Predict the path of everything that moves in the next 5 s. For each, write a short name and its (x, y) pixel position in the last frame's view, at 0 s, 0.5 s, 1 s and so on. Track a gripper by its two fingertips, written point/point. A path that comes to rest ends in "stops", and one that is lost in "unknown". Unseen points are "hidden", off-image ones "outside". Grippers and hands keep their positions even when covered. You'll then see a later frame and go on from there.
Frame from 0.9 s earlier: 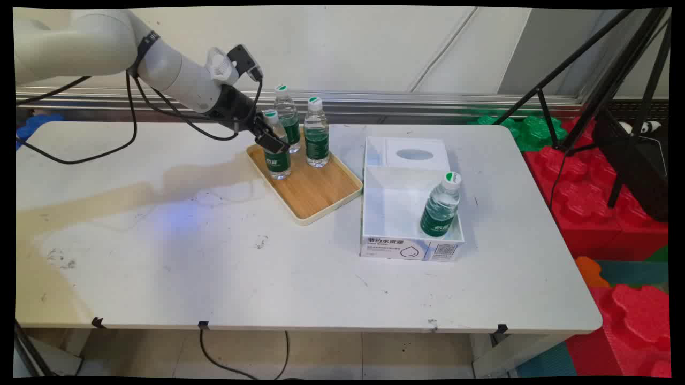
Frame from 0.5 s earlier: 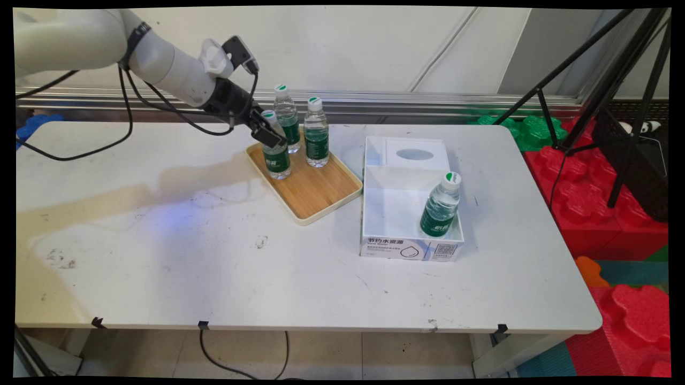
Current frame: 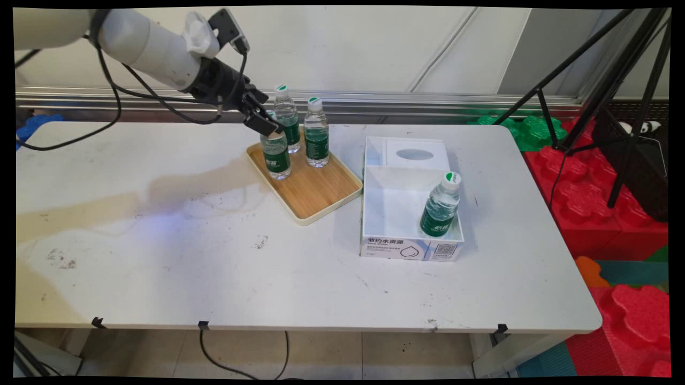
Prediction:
water bottle with green label: (441, 205) (441, 205) (441, 205) (441, 205) (441, 205) (441, 205) (441, 205) (441, 205) (440, 206) (439, 192) (439, 177)
black robot gripper: (271, 133)/(284, 126) (285, 151)/(299, 144) (299, 169)/(315, 161) (315, 186)/(332, 178) (360, 193)/(375, 182) (400, 200)/(412, 189) (432, 210)/(441, 199) (447, 220)/(455, 207) (455, 226)/(461, 215) (451, 210)/(460, 198) (447, 194)/(458, 182)

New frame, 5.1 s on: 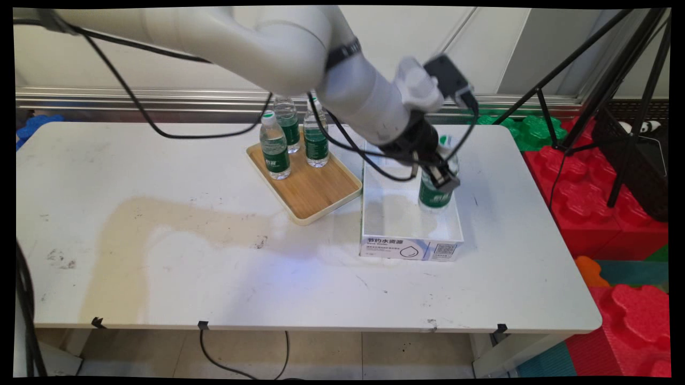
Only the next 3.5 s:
water bottle with green label: (439, 175) (426, 131) (376, 108) (341, 117) (319, 131) (318, 151) (321, 164) (323, 168)
black robot gripper: (446, 191)/(458, 180) (433, 147)/(447, 133) (378, 122)/(395, 109) (344, 129)/(359, 116) (322, 142)/(335, 131) (321, 163)/(333, 152) (324, 175)/(336, 165) (326, 179)/(338, 169)

